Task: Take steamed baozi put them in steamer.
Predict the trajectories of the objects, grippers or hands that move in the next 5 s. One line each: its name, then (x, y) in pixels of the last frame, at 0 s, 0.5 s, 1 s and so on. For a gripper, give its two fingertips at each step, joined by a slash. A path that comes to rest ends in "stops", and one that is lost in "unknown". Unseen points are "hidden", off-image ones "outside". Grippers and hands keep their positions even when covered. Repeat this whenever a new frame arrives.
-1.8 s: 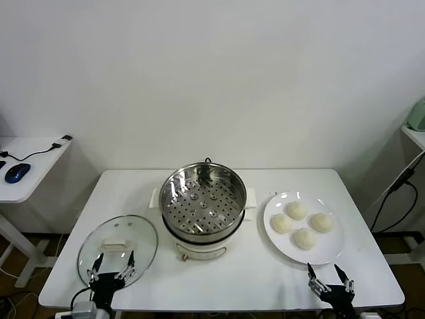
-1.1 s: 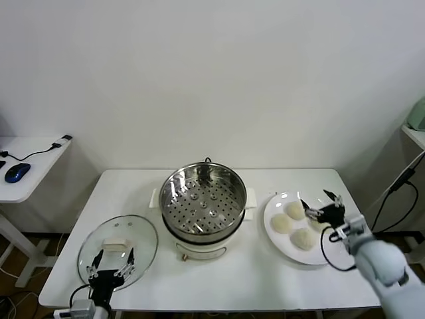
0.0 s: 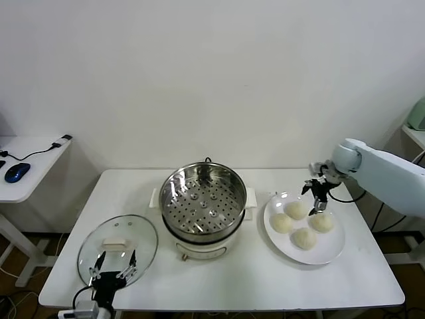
white baozi: (296, 210) (296, 210) (295, 208) (281, 190) (229, 162) (209, 189) (206, 188) stops
robot's right gripper: (304, 196)/(310, 217) (299, 199)/(303, 218) (297, 203)/(299, 218) (281, 170)/(286, 184) (212, 166)/(228, 177) (203, 187)/(220, 193) (198, 183)/(215, 189) (196, 175)/(219, 183) (253, 159)/(271, 178) (285, 196)/(293, 218) (285, 210)/(289, 232)

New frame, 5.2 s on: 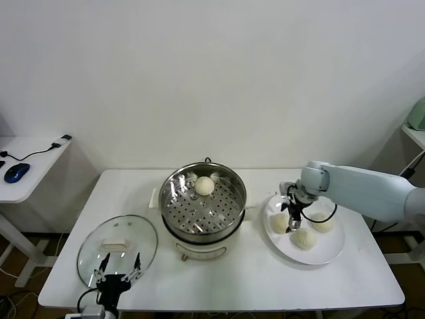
white baozi: (282, 223) (280, 217) (271, 197) (230, 198) (189, 198) (185, 201) stops
white baozi: (304, 238) (304, 238) (304, 238) (304, 238) (304, 238) (304, 238) (304, 238) (304, 238) (304, 238) (304, 238) (301, 218)
robot's left gripper: (108, 255)/(137, 254) (109, 254)/(138, 253) (112, 252)/(141, 251) (114, 248)/(143, 248) stops
robot's right gripper: (283, 212)/(286, 234) (282, 213)/(284, 229) (270, 170)/(273, 187) (206, 163)/(208, 182) (189, 190)/(190, 208) (184, 192)/(185, 214) (217, 170)/(222, 193) (292, 194)/(300, 217) (307, 219)/(313, 243) (305, 227)/(310, 249) (305, 227)/(308, 245)

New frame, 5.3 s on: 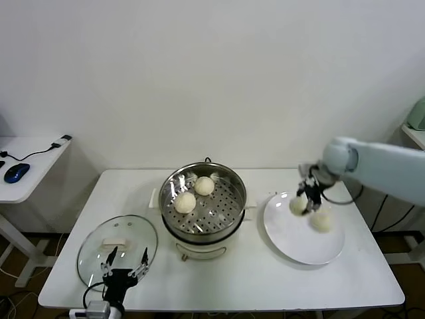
white baozi: (299, 206) (234, 176) (209, 213) (204, 218) (200, 222) stops
white baozi: (322, 222) (322, 222) (322, 222) (322, 222) (322, 222) (322, 222) (322, 222) (321, 222) (321, 222) (305, 188) (257, 189)
robot's right gripper: (296, 193)/(302, 211) (226, 173)/(243, 188) (200, 210)/(221, 215) (190, 222)/(213, 225) (199, 202)/(226, 207) (284, 158)/(304, 175) (325, 192)/(335, 213) (322, 209)/(329, 231) (322, 215)/(327, 232) (304, 180)/(309, 197) (243, 162)/(247, 181)

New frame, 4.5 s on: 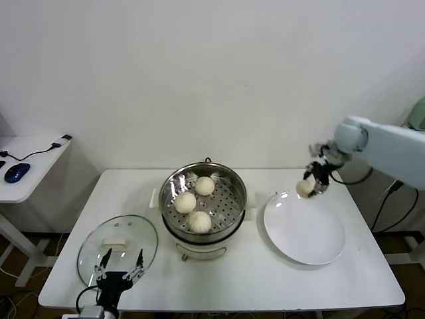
white baozi: (305, 188) (257, 189) (223, 197) (222, 203) stops
robot's left gripper: (110, 250)/(140, 250) (112, 246)/(142, 246) (113, 245)/(143, 245) (113, 244)/(143, 244) (112, 244)/(142, 244) (107, 238)/(137, 237) (100, 230)/(131, 228) (92, 224)/(125, 223) (81, 226)/(114, 231) (98, 240)/(114, 252) (101, 237)/(109, 250)
robot's right gripper: (304, 180)/(309, 197) (243, 162)/(247, 181) (225, 188)/(228, 206) (224, 194)/(227, 213) (217, 183)/(221, 206) (206, 111)/(197, 134) (277, 107)/(257, 120) (323, 165)/(299, 171) (333, 225)/(309, 227) (336, 239)/(310, 239) (338, 244)/(312, 243)

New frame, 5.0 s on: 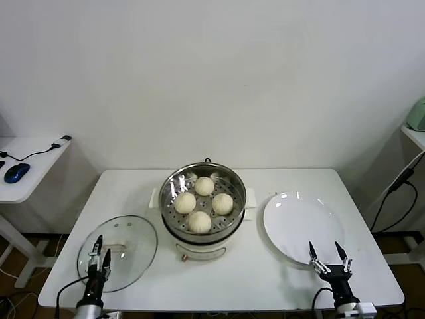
glass lid with white handle: (118, 253) (118, 253) (118, 253) (113, 250) (107, 242) (106, 218) (140, 209) (174, 200) (202, 194) (202, 196) (202, 197)
robot's left gripper: (101, 237)/(109, 250) (105, 230)/(112, 243) (107, 236)/(110, 243) (109, 239)/(109, 240) (97, 229)/(98, 230) (86, 198)/(87, 200) (111, 178)/(112, 179) (165, 175)/(165, 176) (192, 173)/(192, 174) (198, 176)/(198, 178) (193, 178)/(193, 179)

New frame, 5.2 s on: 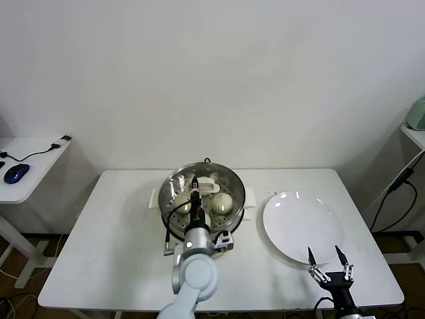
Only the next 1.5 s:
robot's left gripper: (193, 178)/(193, 180) (194, 176)/(197, 187) (179, 174)/(193, 192) (109, 194)/(140, 202)

